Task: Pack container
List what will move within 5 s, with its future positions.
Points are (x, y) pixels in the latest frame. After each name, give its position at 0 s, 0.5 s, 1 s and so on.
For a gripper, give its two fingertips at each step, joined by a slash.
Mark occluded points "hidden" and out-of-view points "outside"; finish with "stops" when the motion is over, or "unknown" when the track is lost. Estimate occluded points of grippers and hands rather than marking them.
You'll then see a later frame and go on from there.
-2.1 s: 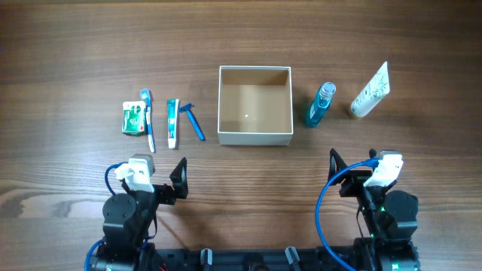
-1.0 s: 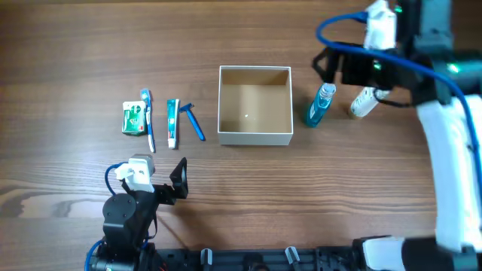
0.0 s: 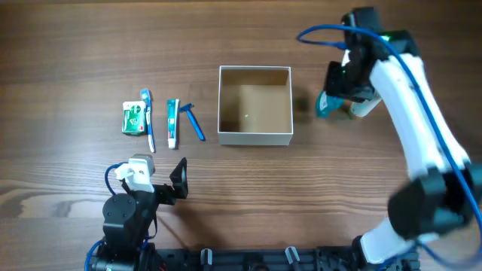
blue mouthwash bottle: (331, 96) (289, 83) (276, 89) stops
white lotion tube: (371, 92) hidden (371, 92) (371, 92) (368, 88) (350, 86) (316, 93) (282, 99) (276, 101) stops
robot's left gripper: (147, 157)/(184, 159) (147, 157)/(184, 160) (147, 157)/(184, 159) (147, 157)/(184, 159) (147, 157)/(184, 159) (147, 157)/(184, 159) (147, 156)/(184, 160) (147, 157)/(184, 159) (147, 157)/(184, 159) (126, 147)/(166, 140) (104, 117)/(141, 112)
robot's right gripper: (331, 94)/(344, 96) (277, 86)/(290, 84) (266, 89)/(295, 83) (356, 52)/(397, 60) (376, 88)/(378, 88) (345, 103)/(348, 103) (285, 96)/(287, 96) (284, 81)/(302, 79) (359, 63)/(396, 82) (380, 66)/(411, 93) (380, 65)/(411, 92)

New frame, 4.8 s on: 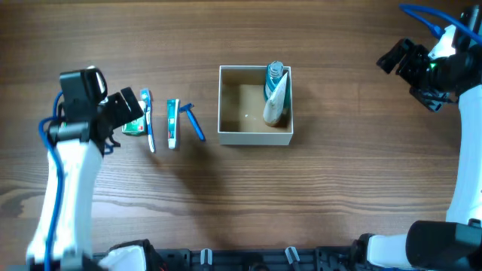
green soap pack: (134, 118) (133, 118) (132, 118) (132, 118) (137, 106) (224, 102) (247, 103) stops
blue and white toothbrush: (148, 120) (147, 118) (147, 117) (147, 117) (147, 117) (147, 117) (147, 117) (147, 117) (171, 110) (222, 95) (247, 104)
robot's left gripper: (93, 116)/(131, 102) (114, 119)/(147, 121) (108, 106)/(141, 107) (113, 115)/(142, 116) (122, 114)/(138, 111) (232, 90)/(248, 95) (205, 88)/(232, 89) (129, 118)/(156, 116) (146, 114)/(146, 114) (218, 89)/(219, 89) (235, 90)/(253, 100)

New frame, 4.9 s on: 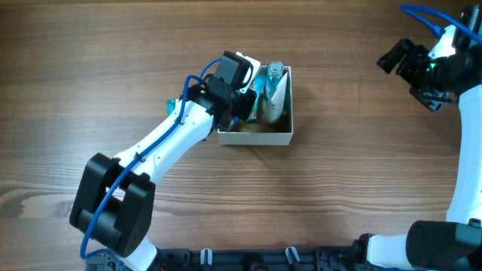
teal toothpaste tube: (172, 123) (172, 123) (170, 126) (200, 118) (229, 110) stops
blue razor: hidden (193, 121) (193, 121) (193, 121) (193, 121) (190, 127) (220, 106) (231, 101) (229, 107) stops
robot's left gripper: (239, 90)/(252, 97) (152, 111)/(177, 110) (172, 126)/(173, 126) (243, 86)/(243, 86) (185, 85)/(213, 83) (186, 123)/(195, 120) (210, 73)/(211, 73) (202, 88)/(242, 92) (136, 89)/(186, 89) (133, 164)/(169, 159) (137, 162)/(174, 160)

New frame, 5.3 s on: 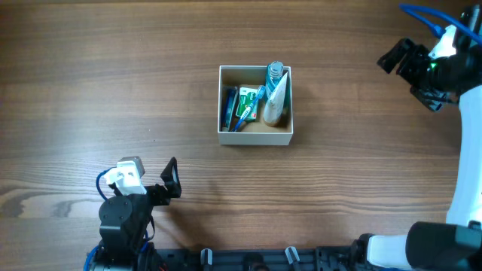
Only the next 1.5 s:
robot's right gripper: (380, 65)/(412, 92) (360, 121)/(408, 115) (327, 167)/(364, 158) (326, 167)/(363, 159)

